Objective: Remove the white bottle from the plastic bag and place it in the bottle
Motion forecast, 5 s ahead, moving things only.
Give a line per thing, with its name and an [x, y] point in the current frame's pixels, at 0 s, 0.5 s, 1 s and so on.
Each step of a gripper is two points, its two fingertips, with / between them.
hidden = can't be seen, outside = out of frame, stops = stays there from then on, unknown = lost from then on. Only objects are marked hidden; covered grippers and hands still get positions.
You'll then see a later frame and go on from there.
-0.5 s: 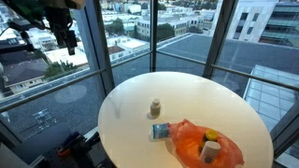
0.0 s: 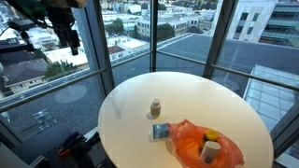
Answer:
black two-finger gripper: [75, 55]/[65, 48] [102, 58]/[93, 51] [129, 61]/[121, 54] [152, 68]/[144, 60] [166, 81]/[158, 71] [175, 93]/[169, 81] [185, 105]/[179, 91] [196, 119]/[192, 104] [210, 136]/[206, 119] [218, 150]/[213, 132] [221, 157]/[214, 139]

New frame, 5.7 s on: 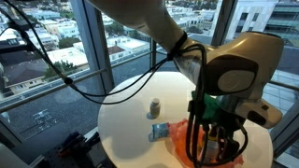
white cylindrical bottle: [210, 152] [210, 152] [210, 154] [205, 144] [188, 122] [168, 104] [158, 107] [155, 118] [154, 123] stops
black two-finger gripper: [221, 163]/[213, 144] [221, 165]/[212, 148] [217, 157]/[213, 149] [211, 145]/[208, 138] [193, 121]/[190, 115] [171, 102]/[169, 96] [161, 105]/[158, 100] [157, 115]/[154, 109] [157, 121]/[153, 113] [157, 119]/[150, 108] [152, 110]/[141, 99]

